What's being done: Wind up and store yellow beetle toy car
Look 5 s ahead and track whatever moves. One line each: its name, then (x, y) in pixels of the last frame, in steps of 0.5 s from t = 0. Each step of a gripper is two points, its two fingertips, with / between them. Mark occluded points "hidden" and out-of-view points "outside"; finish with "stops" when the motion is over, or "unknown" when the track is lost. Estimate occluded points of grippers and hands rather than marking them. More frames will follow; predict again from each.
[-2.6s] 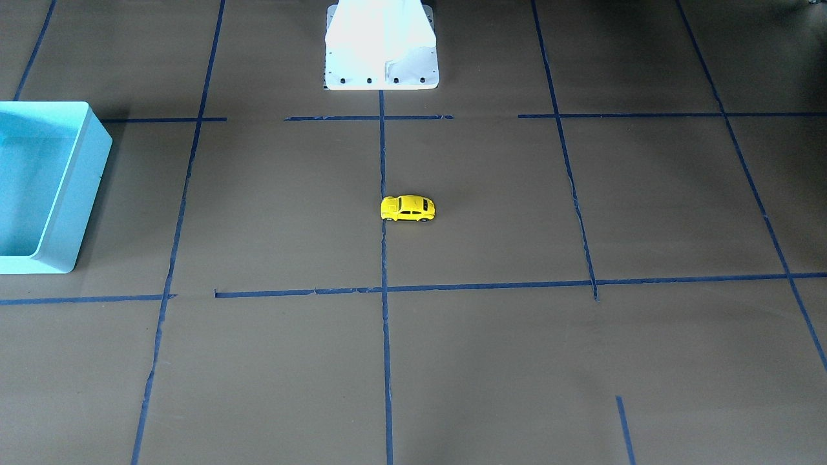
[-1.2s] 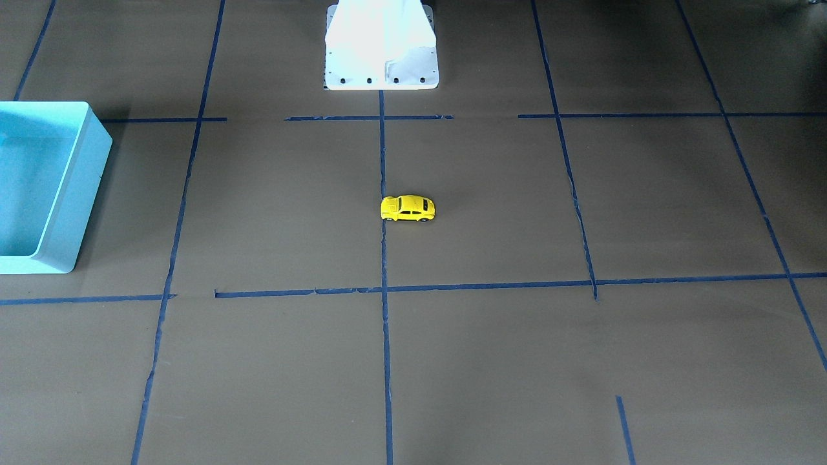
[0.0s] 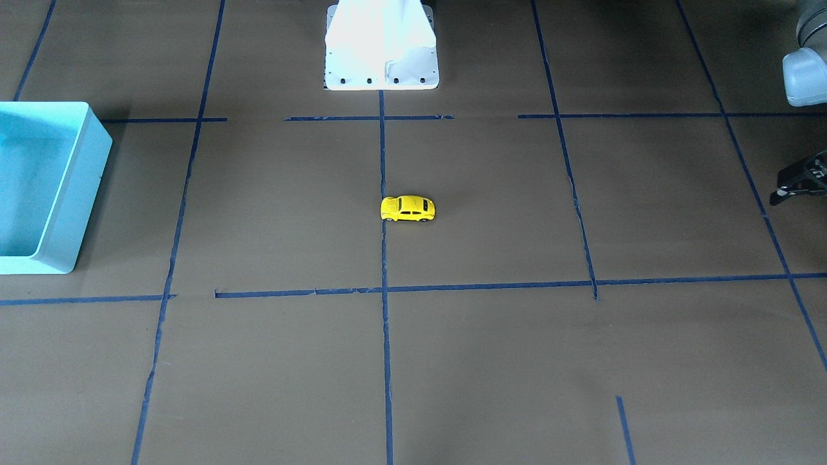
robot's left gripper: (822, 220)/(769, 201) (707, 246)/(661, 214) (547, 234)/(516, 190) (417, 192)/(398, 143) (371, 173)/(359, 125) (365, 182)/(368, 138) (376, 205)/(382, 165) (386, 215)/(391, 177) (391, 222)/(395, 185) stops

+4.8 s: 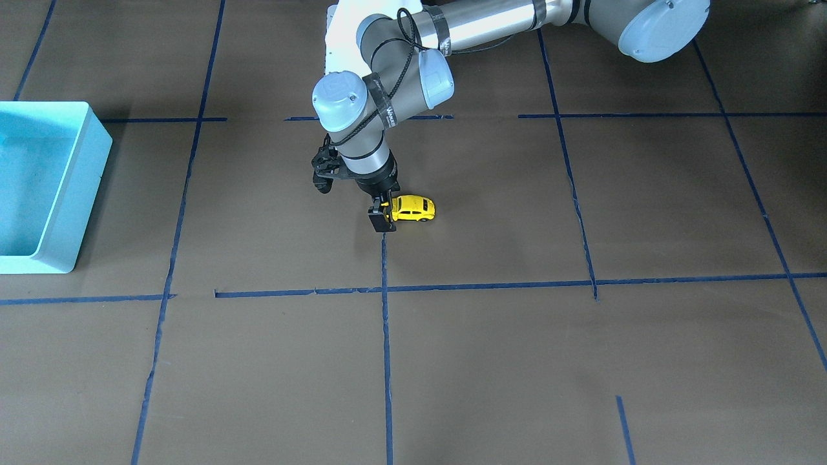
yellow beetle toy car: (407, 208) (408, 208) (402, 207) (393, 206) (379, 205) (369, 204) (371, 206) (374, 208) (377, 208) (381, 207) (386, 207)
robot's left gripper: (391, 226)/(395, 190) (390, 220)/(393, 187) (388, 215)/(390, 194) (373, 219)/(372, 198) (355, 213)/(354, 192) (351, 213)/(350, 191) (352, 216)/(352, 194) (356, 217)/(355, 196) (358, 218)/(357, 197) (362, 218)/(361, 197) (368, 217)/(367, 196)

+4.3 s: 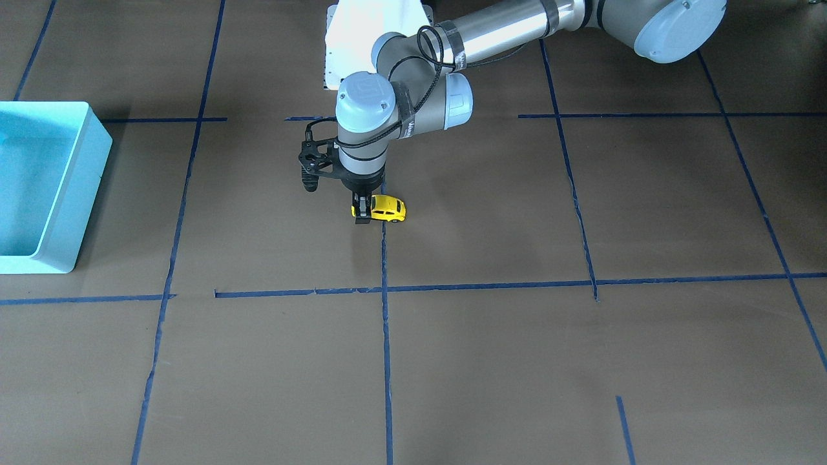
yellow beetle toy car: (379, 208) (383, 207) (388, 206) (393, 205) (400, 204) (409, 202) (417, 201) (426, 200) (434, 199) (440, 199) (405, 199)
robot's left gripper: (361, 218)/(360, 197) (365, 218)/(364, 197) (371, 216)/(370, 196) (375, 215)/(374, 194) (382, 214)/(381, 193) (392, 211)/(390, 191) (399, 211)/(397, 191) (407, 211)/(405, 191) (416, 212)/(414, 191) (422, 211)/(420, 191) (426, 210)/(424, 190)

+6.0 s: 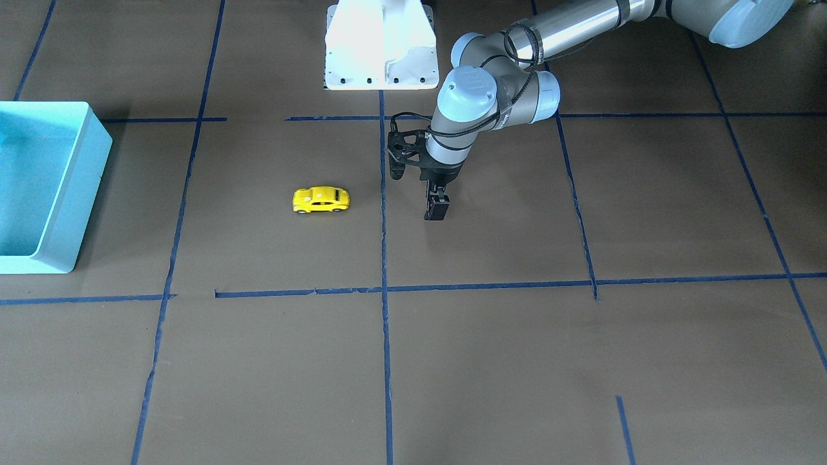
yellow beetle toy car: (320, 200) (249, 204) (177, 207) (125, 209) stops
robot's left gripper: (428, 216)/(424, 180) (428, 216)/(424, 180) (429, 216)/(425, 180) (453, 224)/(446, 187) (551, 245)/(531, 206) (681, 258)/(645, 221) (784, 258)/(735, 227) outside/(809, 193) outside outside outside
robot's right gripper: outside outside outside outside outside (13, 188)/outside (72, 170)/(23, 203) (94, 165)/(60, 205) (120, 164)/(104, 204) (129, 167)/(117, 206) (134, 169)/(125, 207)

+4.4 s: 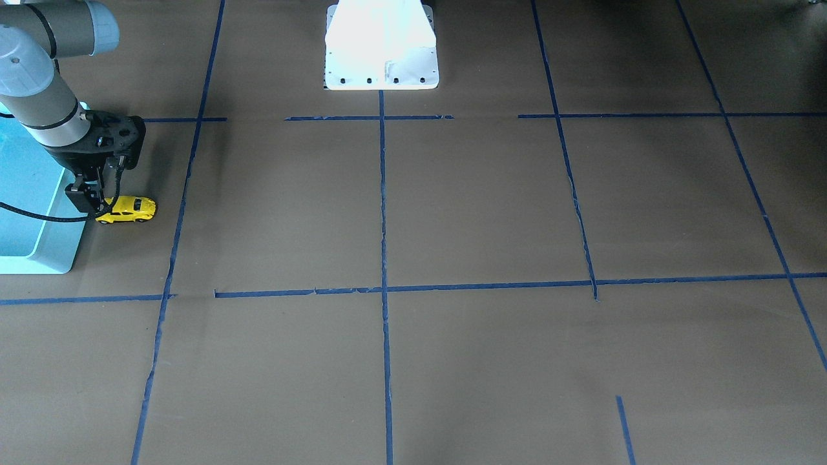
yellow beetle toy car: (125, 209) (125, 209) (125, 209) (125, 209) (125, 209) (125, 209) (118, 199) (104, 180) (77, 180) (47, 184) (18, 188)
robot's right gripper: (128, 167)/(116, 205) (135, 168)/(126, 206) (130, 173)/(121, 211) (128, 177)/(120, 214) (133, 178)/(125, 215) (139, 182)/(133, 216) (141, 192)/(138, 211) (124, 171)/(118, 190) (64, 151)/(54, 170) (32, 159)/(23, 178) (31, 177)/(22, 195)

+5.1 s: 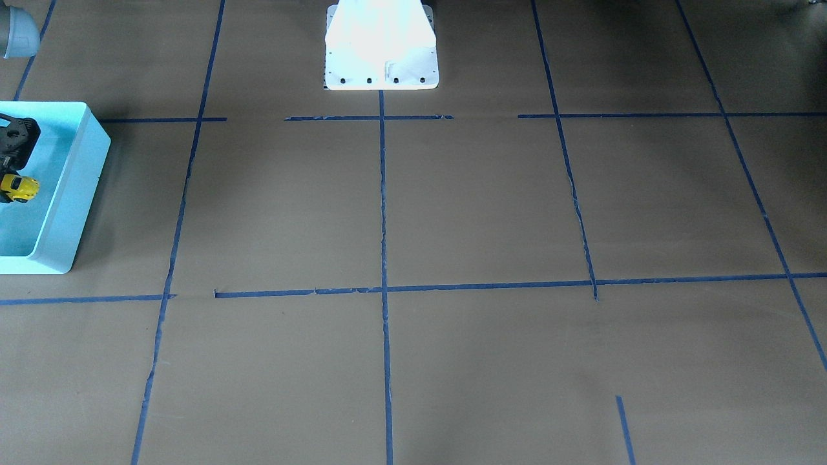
yellow beetle toy car: (12, 189) (24, 191) (27, 193) stops
robot's right gripper: (31, 178)/(23, 197) (43, 180)/(35, 199) (49, 183)/(41, 201) (52, 174)/(39, 204) (19, 154)/outside outside outside outside outside outside outside

